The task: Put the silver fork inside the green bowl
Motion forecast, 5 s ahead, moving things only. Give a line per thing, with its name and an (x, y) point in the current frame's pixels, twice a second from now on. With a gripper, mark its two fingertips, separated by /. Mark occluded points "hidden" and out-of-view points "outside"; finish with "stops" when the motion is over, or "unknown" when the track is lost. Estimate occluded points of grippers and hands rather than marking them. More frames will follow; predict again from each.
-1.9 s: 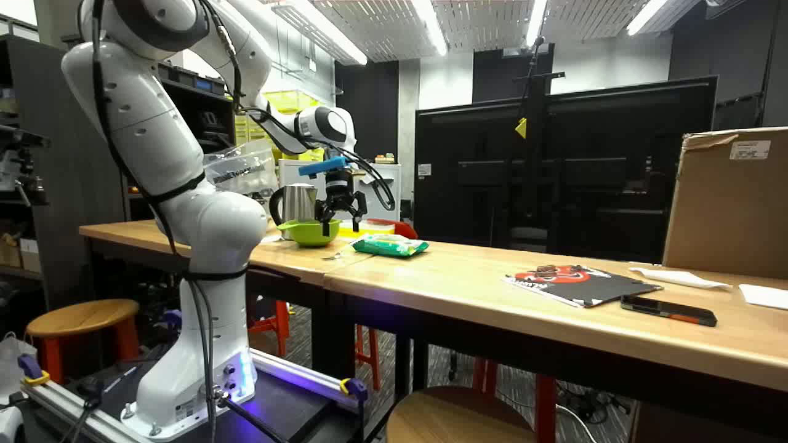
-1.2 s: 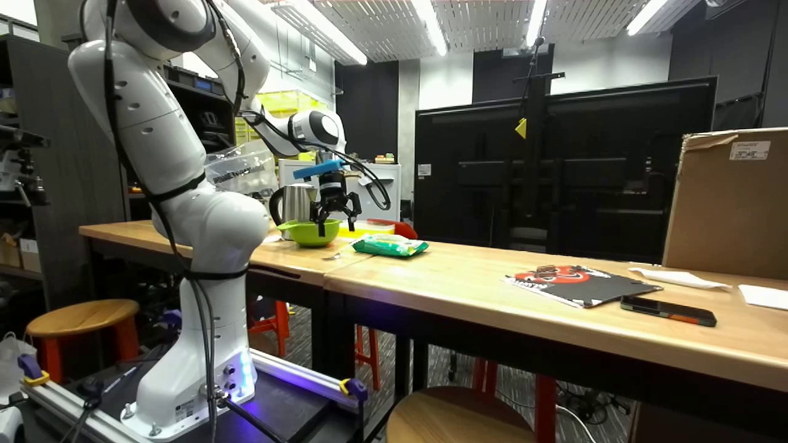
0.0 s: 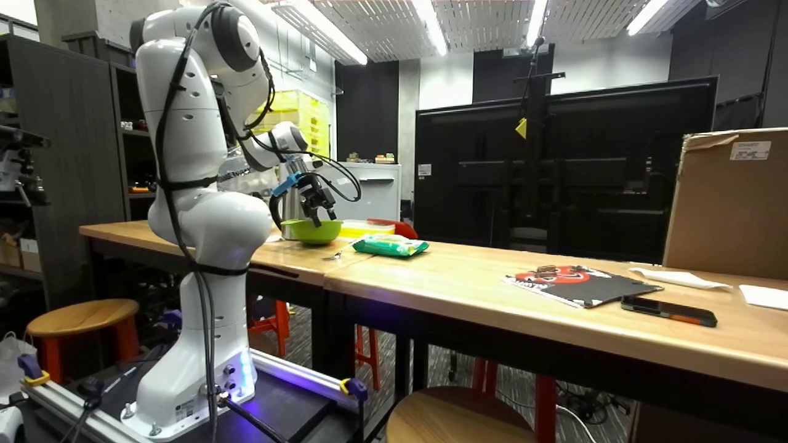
gripper: (334, 220)/(320, 226) (331, 219)/(319, 228) (340, 224)/(328, 231) (360, 227)/(342, 230) (362, 232)/(342, 231) (362, 239)/(341, 237) (366, 233)/(345, 231) (368, 232)/(347, 230) (369, 235)/(348, 234) stops

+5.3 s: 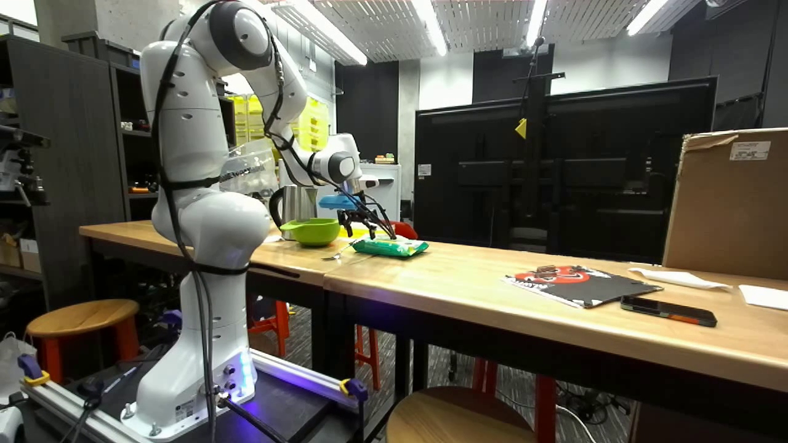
silver fork: (340, 252) (340, 252) (341, 252) (341, 251) (342, 251) (342, 242) (341, 233) (340, 223) (336, 213) (335, 201) (337, 193)
gripper: (372, 238)/(352, 236) (372, 240)/(355, 239) (367, 241)/(362, 241) (367, 241)/(363, 240) (366, 235)/(361, 235) (361, 224)/(356, 224) (356, 215)/(352, 216) (351, 204)/(348, 205) (344, 193)/(341, 195) (342, 177)/(340, 180) (342, 169)/(340, 172)

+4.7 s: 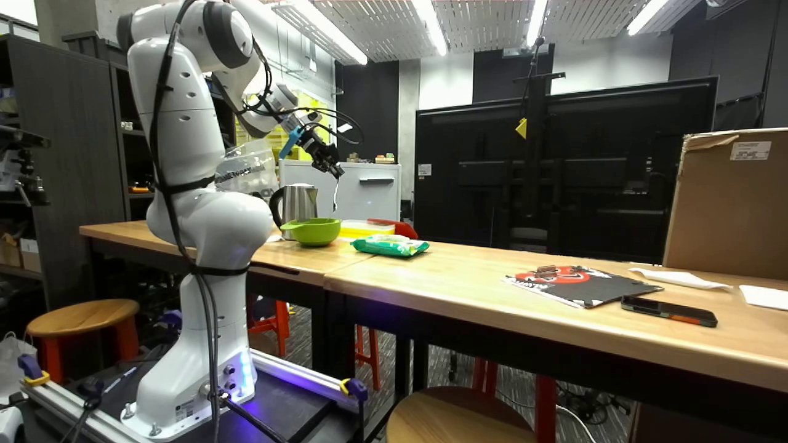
silver fork: (335, 197) (337, 192) (335, 191) (334, 193) (333, 198) (332, 204) (332, 208) (332, 210) (332, 212) stops
gripper: (342, 174)/(339, 177) (342, 167)/(339, 170) (339, 164)/(337, 167) (338, 165)/(335, 167) (338, 172)/(335, 173) (339, 179)/(335, 180) (339, 184)/(336, 185) (340, 187)/(337, 187) (341, 188)/(338, 188) (341, 192)/(339, 192) (342, 195)/(339, 195)

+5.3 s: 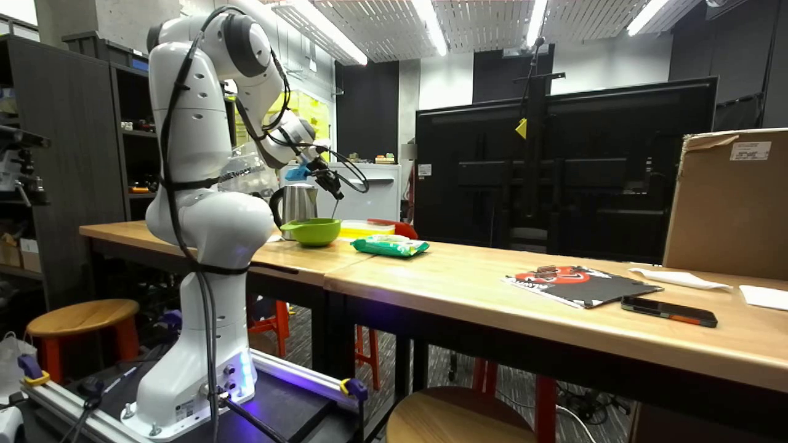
gripper: (341, 197)/(339, 197) (340, 201)/(337, 200) (338, 202)/(336, 201) (337, 204)/(335, 203) (336, 206)/(334, 205) (335, 208)/(333, 206) (338, 212)/(337, 210) (343, 214)/(341, 212) (344, 213)/(343, 211) (347, 210)/(346, 208) (349, 203)/(348, 201)

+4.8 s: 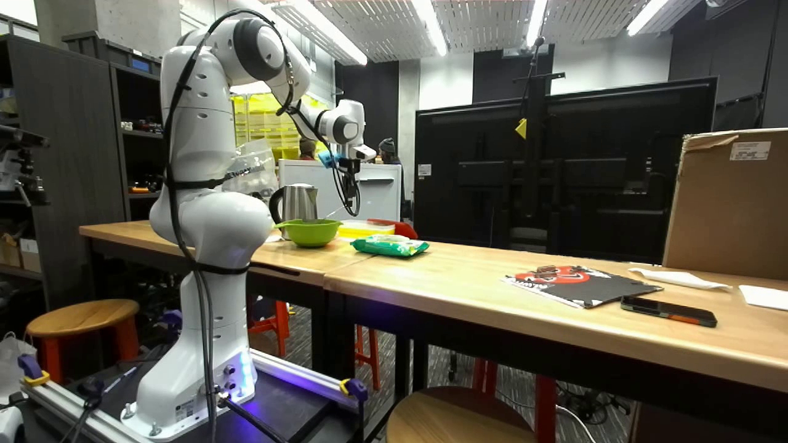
silver fork: (325, 218) (325, 212) (326, 206) (327, 201) (325, 204) (327, 209) (331, 208) (331, 212) (330, 217) (330, 222) (327, 224)
gripper: (349, 206)/(348, 204) (349, 199)/(348, 197) (348, 193)/(346, 191) (345, 189)/(343, 188) (341, 189)/(339, 188) (341, 191)/(340, 190) (344, 189)/(342, 189) (342, 193)/(340, 193) (344, 202)/(342, 202) stops

